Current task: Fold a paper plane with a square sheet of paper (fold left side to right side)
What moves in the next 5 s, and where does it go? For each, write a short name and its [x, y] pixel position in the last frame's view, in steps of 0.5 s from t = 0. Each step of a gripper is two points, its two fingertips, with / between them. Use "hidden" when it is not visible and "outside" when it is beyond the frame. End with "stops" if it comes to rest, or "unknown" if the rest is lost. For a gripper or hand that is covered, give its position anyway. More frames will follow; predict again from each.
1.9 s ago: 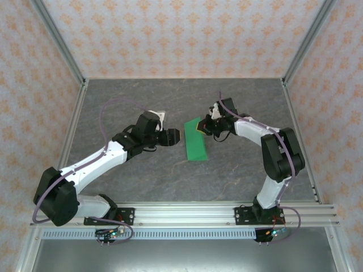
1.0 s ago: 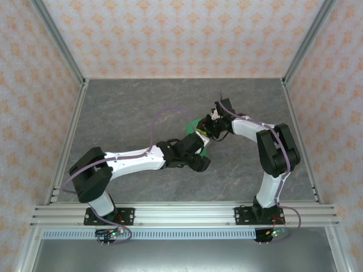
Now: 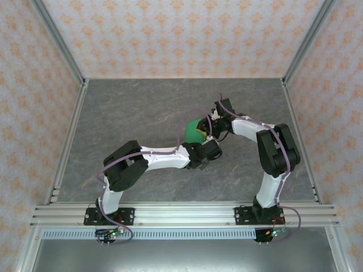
robot's left gripper: [197, 151]/[202, 156] [198, 151]/[200, 153] [197, 155]/[197, 155] [193, 150]/[193, 150] [190, 150]/[190, 150] [189, 147]/[189, 147] [191, 149]/[191, 149] [192, 150]/[192, 150] [192, 150]/[192, 150] [191, 148]/[197, 151] [186, 143]/[195, 149]
robot's right gripper: [197, 129]/[200, 132] [197, 130]/[201, 133] [207, 112]/[216, 118] [208, 141]/[212, 144] [202, 157]/[202, 158] [203, 159]/[203, 160] [210, 134]/[216, 140] [204, 129]/[209, 137] [198, 130]/[200, 133] [198, 133]/[198, 133] [196, 135]/[196, 135]

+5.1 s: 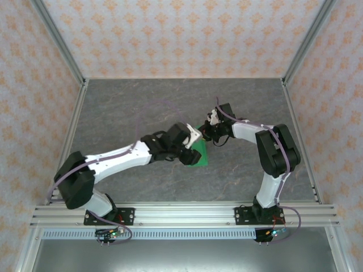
robot's left gripper: [190, 149]/[198, 156] [199, 156]/[210, 165] [198, 156]/[204, 162] [200, 159]/[201, 160] [202, 159]/[202, 159] [200, 159]/[200, 159] [196, 157]/[196, 157] [193, 154]/[193, 154] [189, 155]/[189, 155] stops
robot's right gripper: [196, 136]/[196, 136] [196, 136]/[196, 136] [196, 136]/[196, 136] [196, 137]/[197, 137] [195, 133]/[198, 136] [206, 121]/[215, 127] [207, 145]/[212, 147] [204, 159]/[204, 159] stops

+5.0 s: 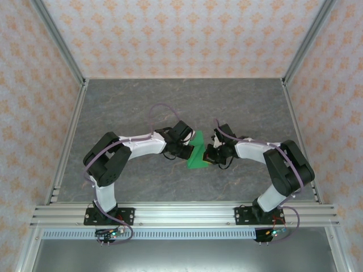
robot's right gripper: [204, 160]/[204, 160] [204, 160]/[204, 160] [204, 160]/[204, 160] [204, 160]/[204, 160] [204, 160]/[204, 160] [203, 154]/[204, 154] [196, 149]/[196, 149] [195, 150]/[195, 150] [197, 153]/[197, 153] stops

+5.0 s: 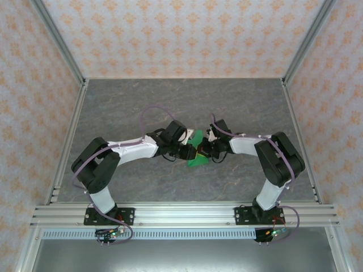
robot's left gripper: [193, 155]/[195, 156] [194, 160]/[196, 160] [193, 162]/[195, 162] [193, 163]/[193, 163] [193, 163]/[193, 163] [193, 163]/[193, 163] [193, 163]/[193, 163] [194, 162]/[194, 162] [194, 162]/[194, 162] [195, 162]/[195, 162] [198, 161]/[199, 161]
robot's right gripper: [197, 153]/[198, 153] [197, 153]/[198, 153] [197, 153]/[198, 153] [198, 152]/[198, 152] [195, 153]/[195, 153] [196, 156]/[196, 156] [199, 153]/[199, 153] [207, 146]/[207, 146] [199, 149]/[199, 149] [198, 152]/[199, 152] [198, 152]/[199, 152]

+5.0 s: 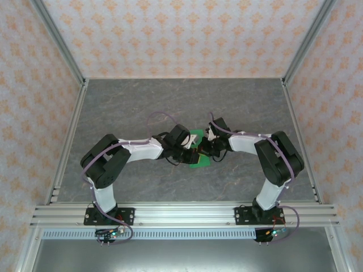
robot's left gripper: [198, 161]/[199, 161] [196, 164]/[196, 164] [194, 166]/[194, 166] [192, 168]/[192, 168] [194, 163]/[194, 163] [195, 163]/[195, 163] [191, 165]/[191, 165] [187, 168]/[187, 168] [181, 159]/[184, 158] [181, 150]/[185, 148] [173, 141]/[179, 140]
robot's right gripper: [198, 152]/[199, 152] [198, 152]/[199, 152] [198, 152]/[199, 152] [198, 152]/[199, 153] [198, 152]/[199, 152] [198, 152]/[199, 153] [198, 153]/[198, 153] [198, 153]/[198, 153] [198, 140]/[205, 142] [199, 144]/[206, 147] [192, 147]/[196, 149]

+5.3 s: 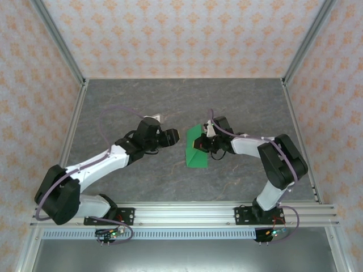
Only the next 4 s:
green paper sheet: [196, 147] [201, 111] [202, 100] [200, 107] [196, 115] [184, 132] [172, 148] [184, 150] [189, 151]
robot's left gripper: [166, 137]/[177, 135] [173, 120]/[186, 117] [192, 110]/[195, 108] [196, 109]/[196, 109] [192, 127]/[192, 127] [175, 142]/[175, 142] [174, 153]/[174, 153] [186, 156]/[191, 160] [197, 147]/[209, 151]
robot's right gripper: [193, 146]/[194, 146] [205, 105]/[205, 105] [197, 100]/[197, 100] [198, 101]/[198, 102] [222, 108]/[234, 111] [248, 127]/[270, 133] [254, 128]/[277, 134] [253, 129]/[276, 135] [241, 130]/[263, 134]

